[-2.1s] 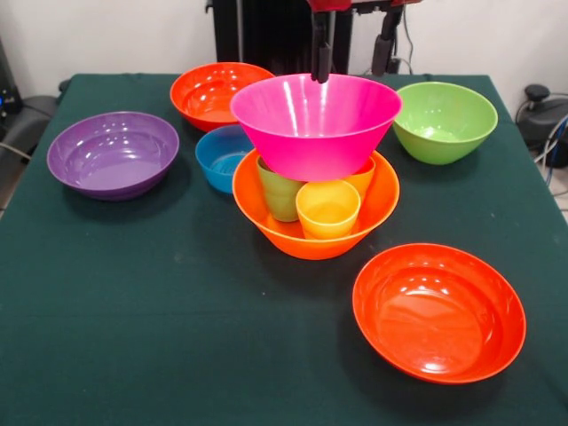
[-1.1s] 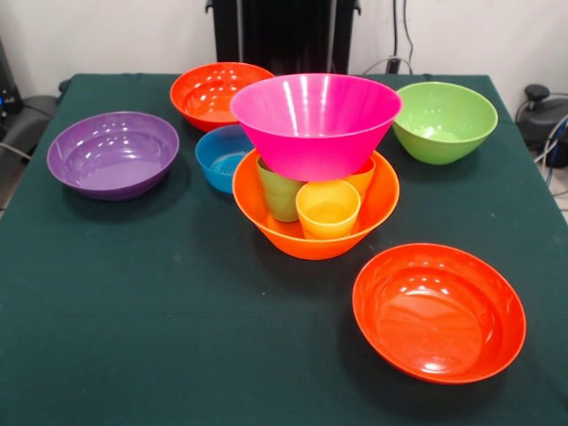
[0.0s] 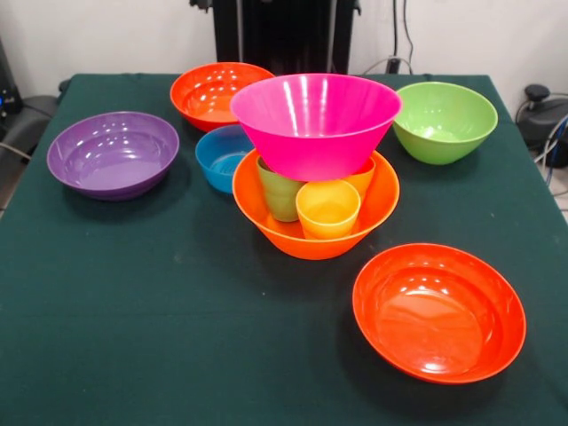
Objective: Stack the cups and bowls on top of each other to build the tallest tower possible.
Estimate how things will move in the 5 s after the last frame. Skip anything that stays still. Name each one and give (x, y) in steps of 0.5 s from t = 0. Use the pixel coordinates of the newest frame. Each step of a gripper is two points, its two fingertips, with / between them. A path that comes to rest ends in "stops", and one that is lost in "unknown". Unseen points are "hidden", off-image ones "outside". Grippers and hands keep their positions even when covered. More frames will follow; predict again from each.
gripper: outside/(214, 0) (270, 44)/(225, 53) (279, 74)/(237, 85) (286, 75)/(244, 86) (273, 70)/(231, 80) (249, 83)/(207, 92) (226, 75)/(183, 83) (184, 84)/(138, 93) (191, 129)/(148, 142) (208, 154)/(169, 169) (214, 161)/(175, 176)

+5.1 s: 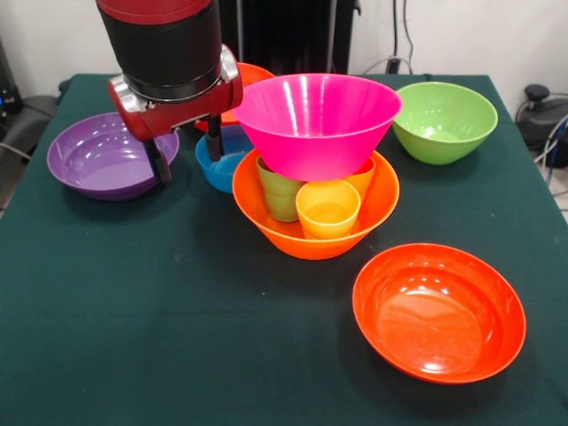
gripper: (213, 161)/(175, 176) (202, 153)/(161, 167) (176, 148)/(132, 160) (172, 152)/(129, 164) (180, 171)/(139, 184) (181, 196)/(142, 210) (175, 197)/(135, 210) (159, 175)/(119, 189) (150, 171)/(114, 192) (150, 190)/(121, 217) (170, 194)/(147, 225)

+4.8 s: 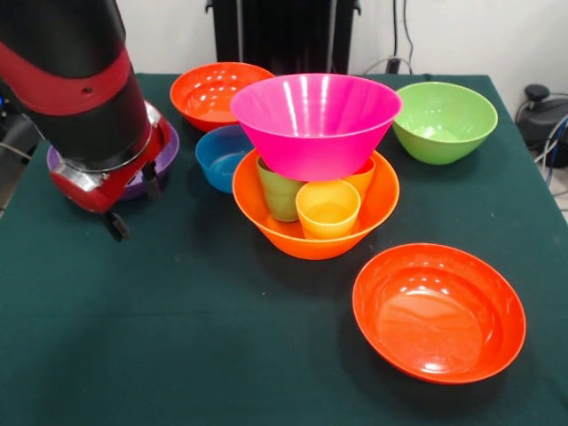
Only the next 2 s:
gripper: (157, 199)/(132, 228) (194, 181)/(177, 213) (203, 177)/(188, 210) (152, 187)/(131, 220) (135, 185)/(112, 217)

